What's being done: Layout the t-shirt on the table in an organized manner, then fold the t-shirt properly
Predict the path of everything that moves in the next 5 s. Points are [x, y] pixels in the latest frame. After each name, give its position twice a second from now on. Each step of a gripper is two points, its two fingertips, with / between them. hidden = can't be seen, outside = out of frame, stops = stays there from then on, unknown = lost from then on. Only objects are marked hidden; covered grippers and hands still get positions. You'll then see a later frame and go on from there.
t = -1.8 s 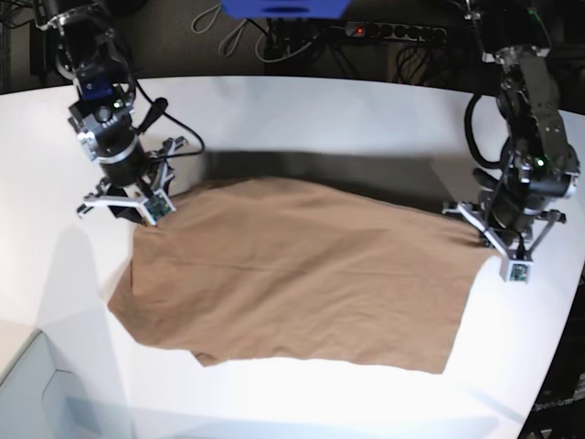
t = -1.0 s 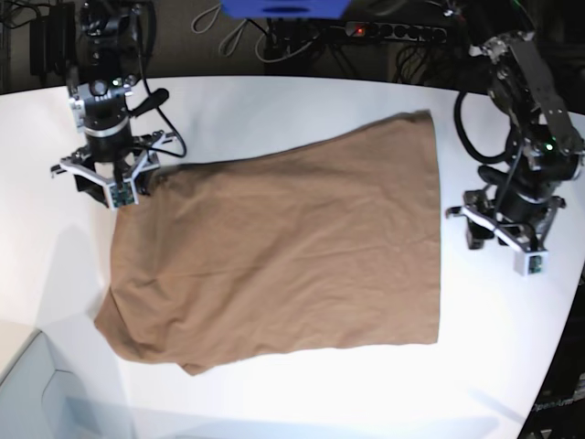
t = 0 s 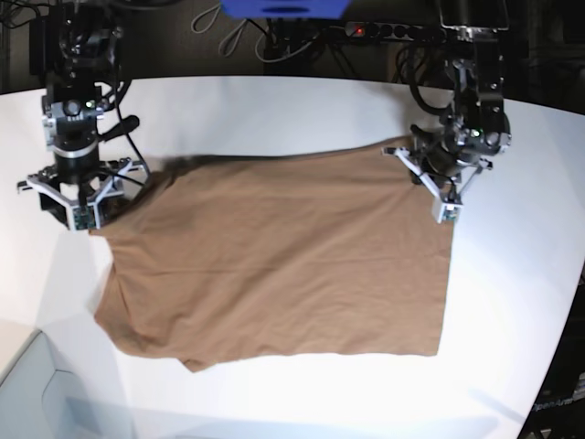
brown t-shirt: [282, 255] [322, 231] [322, 231] [322, 231] [322, 231] [320, 230] [317, 227] [314, 224] [312, 224] [312, 218] [314, 209]
robot's left gripper: [415, 172]/[415, 172] [464, 167]/[464, 167] [463, 167]/[463, 167] [464, 166]/[463, 166] [463, 167]/[463, 167] [462, 170]/[462, 170] [460, 171]/[459, 171] [465, 170]/[464, 170] [486, 190]/[485, 190] [522, 207]/[512, 207] [500, 186]/[482, 188]
robot's right gripper: [101, 218]/[72, 222] [107, 184]/[78, 189] [184, 177]/[154, 183] [212, 181]/[182, 188] [217, 179]/[188, 186] [182, 177]/[180, 177] [225, 97]/[223, 98] [250, 81]/[224, 89] [154, 89]/[125, 92] [163, 157]/[132, 158] [201, 141]/[173, 144]

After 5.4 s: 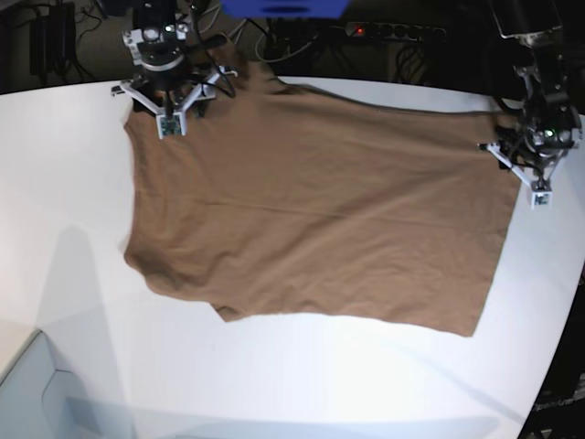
brown t-shirt: [316, 201] [316, 198] [316, 198] [318, 197] [326, 193] [335, 188] [336, 187] [336, 187] [327, 192] [318, 197] [312, 201]
robot's left gripper: [521, 159]/[504, 159] [540, 200]/[520, 199] [508, 203]/[489, 204] [507, 200]/[488, 202] [496, 188]/[478, 189] [474, 191]/[456, 191] [474, 191]/[456, 191] [474, 191]/[456, 190] [475, 190]/[456, 190] [475, 186]/[457, 185] [476, 170]/[458, 169]
robot's right gripper: [198, 109]/[169, 113] [176, 160]/[145, 165] [156, 288]/[116, 295] [179, 275]/[144, 284] [160, 279]/[159, 279] [248, 180]/[246, 181] [260, 167]/[234, 191] [251, 193]/[224, 211] [243, 200]/[229, 209] [182, 295]/[180, 296] [165, 347]/[163, 348]

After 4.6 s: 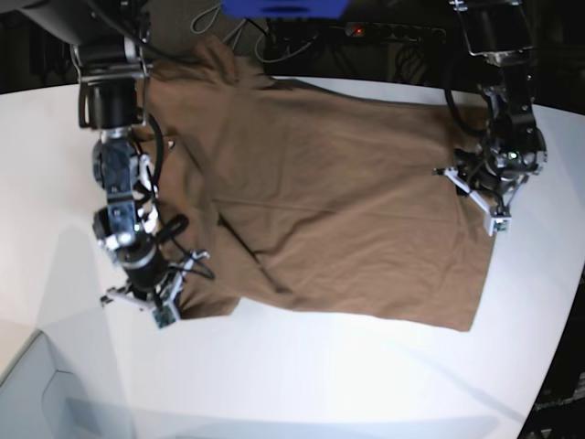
brown t-shirt: [316, 198] [311, 201] [306, 204] [301, 209] stops
robot's left gripper: [476, 184]/[458, 184] [476, 170]/[458, 169] [480, 183]/[461, 182] [474, 202]/[456, 203] [473, 214]/[455, 215] [483, 243]/[463, 243] [512, 151]/[492, 151] [516, 120]/[486, 119] [519, 124]/[491, 121] [501, 129]/[486, 126] [491, 127]/[488, 126]
robot's right gripper: [176, 308]/[174, 309] [177, 345]/[172, 347] [169, 331]/[135, 344] [166, 227]/[126, 236] [163, 203]/[125, 210] [140, 241]/[98, 245] [169, 158]/[127, 162] [167, 139]/[125, 144] [168, 123]/[126, 129] [169, 117]/[127, 123] [206, 81]/[163, 92]

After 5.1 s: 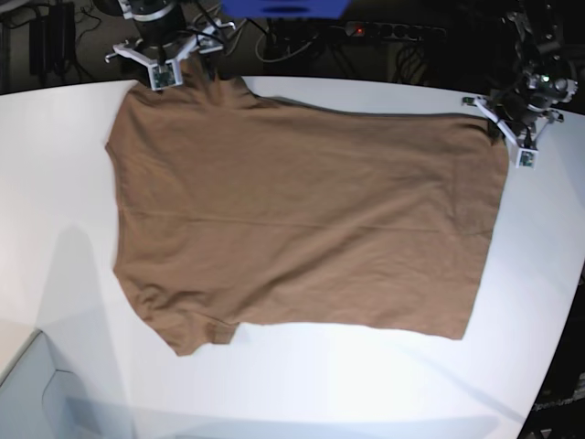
brown t-shirt: [300, 213] [300, 213] [300, 213] [300, 209] [300, 206] [302, 205] [301, 212] [300, 221] [299, 228] [299, 232] [299, 233]
robot's left gripper: [491, 126]/[489, 126] [491, 126]/[489, 126] [491, 126]/[490, 126] [491, 126]/[490, 126] [499, 113]/[498, 113] [499, 110]/[497, 110] [508, 155]/[506, 155] [501, 185]/[499, 185] [485, 194]/[483, 194] [486, 209]/[484, 209] [487, 220]/[485, 220]
robot's right gripper: [209, 76]/[166, 86] [199, 69]/[158, 72] [194, 73]/[158, 76] [177, 74]/[174, 75] [167, 99]/[164, 99] [156, 103]/[153, 104] [156, 126]/[153, 126] [158, 153]/[155, 153] [166, 167]/[164, 167] [164, 187]/[162, 187] [161, 193]/[158, 193]

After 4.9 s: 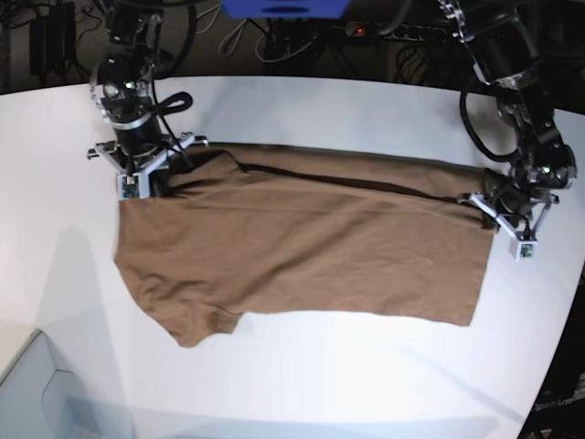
brown t-shirt: [299, 233] [299, 234] [299, 234] [299, 234] [299, 234] [296, 233] [298, 216] [309, 177] stops
robot's left gripper: [487, 220]/[486, 220] [486, 225]/[485, 225] [496, 226]/[476, 226] [527, 200]/[502, 205] [503, 197]/[478, 200] [496, 192]/[486, 193] [498, 169]/[497, 169] [513, 111]/[512, 111] [518, 127]/[517, 127] [519, 128]/[518, 128] [523, 125]/[505, 123]
robot's right gripper: [163, 190]/[160, 190] [161, 197]/[158, 197] [169, 195]/[151, 196] [122, 189]/[89, 184] [120, 170]/[87, 164] [133, 153]/[102, 148] [116, 134]/[113, 133] [123, 107]/[119, 107] [132, 102]/[121, 102] [121, 94]/[109, 93] [119, 100]/[88, 100]

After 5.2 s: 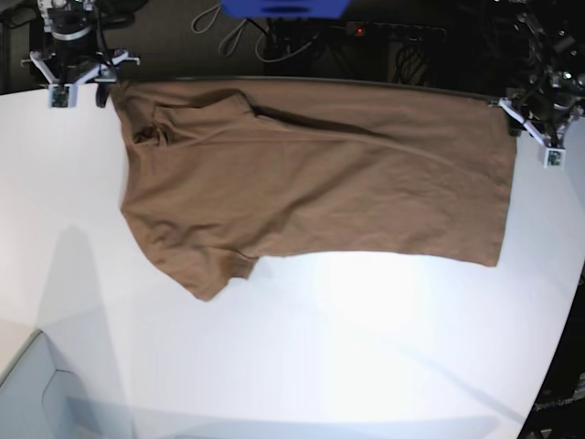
brown t-shirt: [311, 176] [311, 176] [311, 176] [311, 176] [310, 178] [309, 179] [308, 179] [309, 179] [309, 178] [311, 167] [313, 156]
robot's left gripper: [528, 131]/[510, 129] [548, 181]/[530, 179] [571, 212]/[533, 210] [573, 219]/[535, 217] [565, 215]/[528, 214] [522, 246]/[486, 244] [491, 262]/[456, 261] [479, 261]/[473, 261] [483, 254]/[481, 254] [505, 249]/[503, 249] [503, 230]/[501, 230]
robot's right gripper: [102, 102]/[70, 101] [109, 179]/[69, 178] [194, 255]/[154, 265] [212, 281]/[175, 287] [202, 278]/[169, 281] [187, 277]/[183, 277] [187, 274]/[183, 274] [186, 274]/[183, 274] [182, 271]/[179, 272] [168, 260]/[164, 261] [161, 226]/[157, 226]

